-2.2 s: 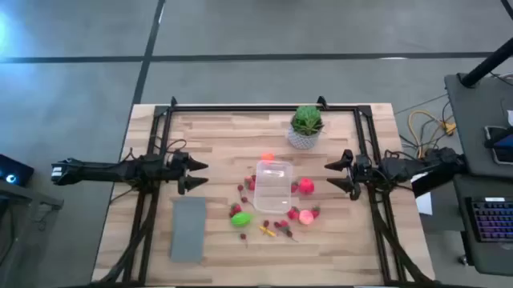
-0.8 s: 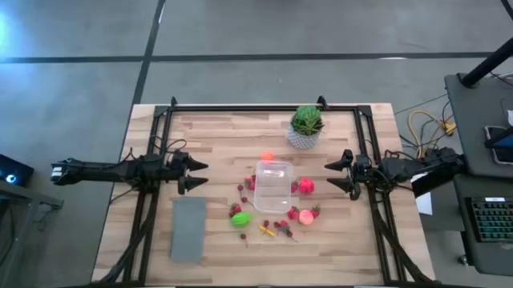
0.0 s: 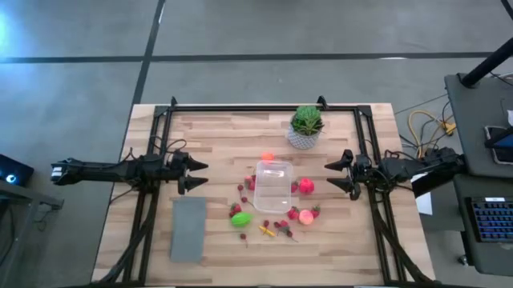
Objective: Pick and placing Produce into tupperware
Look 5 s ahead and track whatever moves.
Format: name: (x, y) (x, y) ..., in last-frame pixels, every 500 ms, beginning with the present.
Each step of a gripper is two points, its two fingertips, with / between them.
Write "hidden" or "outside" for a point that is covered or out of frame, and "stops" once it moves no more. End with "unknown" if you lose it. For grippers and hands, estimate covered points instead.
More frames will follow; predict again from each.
robot's left gripper: (208, 168)/(209, 180) (208, 168)/(209, 180) (208, 168)/(209, 180) (208, 166)/(209, 179) (207, 156)/(204, 162) (205, 153)/(199, 158) (205, 153)/(199, 158) (207, 154)/(203, 159) stops
robot's right gripper: (326, 178)/(324, 167) (326, 174)/(325, 165) (348, 149)/(340, 143) (339, 137)/(336, 132) (351, 114)/(349, 107) (351, 111)/(347, 104) (323, 143)/(332, 141) (318, 182)/(329, 174) (309, 192)/(318, 183) (306, 188)/(317, 180) (305, 190)/(318, 180)

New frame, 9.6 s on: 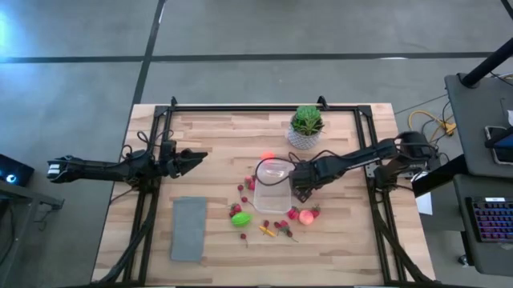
red toy apple: hidden hidden (273, 181) (273, 194) stops
robot's left gripper: (209, 155)/(205, 160) (209, 155)/(205, 160) (209, 155)/(205, 161) (208, 154)/(205, 160) (219, 181)/(213, 196) (235, 187)/(231, 204) (237, 187)/(235, 202) (235, 185)/(234, 199) (238, 177)/(238, 194) (241, 181)/(241, 193) (240, 184)/(240, 192)
robot's right gripper: (304, 188)/(314, 178) (283, 182)/(291, 171) (273, 187)/(281, 174) (277, 170)/(289, 156) (290, 166)/(303, 152) (294, 164)/(305, 147) (320, 136)/(335, 124) (319, 140)/(334, 126) (321, 138)/(337, 125) stops

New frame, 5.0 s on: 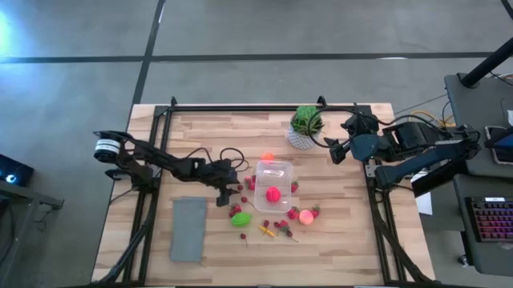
dark red cherry: (240, 188) (241, 188) (242, 187) (243, 184) (246, 170) (259, 169) (272, 180) (277, 186) stops
robot's left gripper: (240, 184)/(240, 192) (242, 184)/(242, 190) (244, 184)/(244, 189) (245, 185)/(245, 187) (241, 167)/(242, 170) (267, 163)/(267, 166) (264, 166)/(265, 176) (248, 158)/(249, 168) (238, 160)/(239, 171) stops
robot's right gripper: (325, 138)/(340, 126) (325, 138)/(340, 126) (325, 138)/(340, 126) (325, 138)/(341, 126) (325, 138)/(340, 126) (324, 142)/(339, 131) (322, 152)/(336, 141) (315, 193)/(325, 178) (318, 220)/(325, 201) (317, 223)/(323, 206) (318, 218)/(318, 201)

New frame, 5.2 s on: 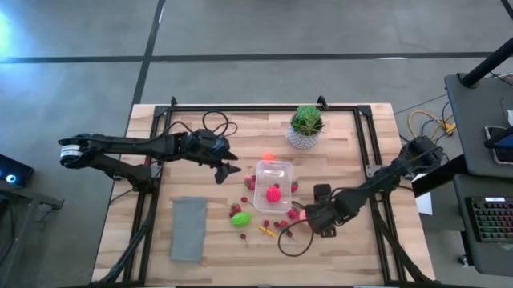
robot's left gripper: (238, 158)/(240, 167) (238, 157)/(240, 166) (237, 156)/(240, 165) (237, 156)/(240, 165) (237, 156)/(240, 165) (237, 156)/(240, 165) (237, 156)/(240, 166) (237, 156)/(240, 166) (237, 156)/(240, 166) (240, 163)/(243, 173) (246, 173)/(246, 185)
robot's right gripper: (316, 221)/(314, 203) (316, 220)/(314, 205) (316, 222)/(314, 209) (317, 220)/(315, 211) (316, 214)/(316, 205) (289, 178)/(292, 170) (280, 175)/(283, 167) (275, 175)/(282, 163) (294, 179)/(299, 165) (299, 183)/(304, 170) (308, 181)/(316, 169)

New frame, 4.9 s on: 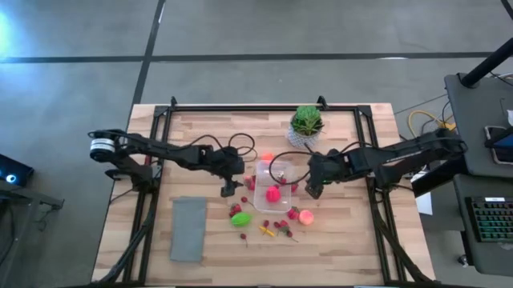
robot's left gripper: (245, 172)/(244, 183) (247, 171)/(247, 182) (249, 175)/(249, 182) (249, 177)/(249, 180) (251, 157)/(251, 160) (242, 166)/(242, 169) (238, 171)/(239, 174) (239, 168)/(239, 171) (260, 169)/(259, 173) (272, 172)/(273, 177) (266, 167)/(266, 178)

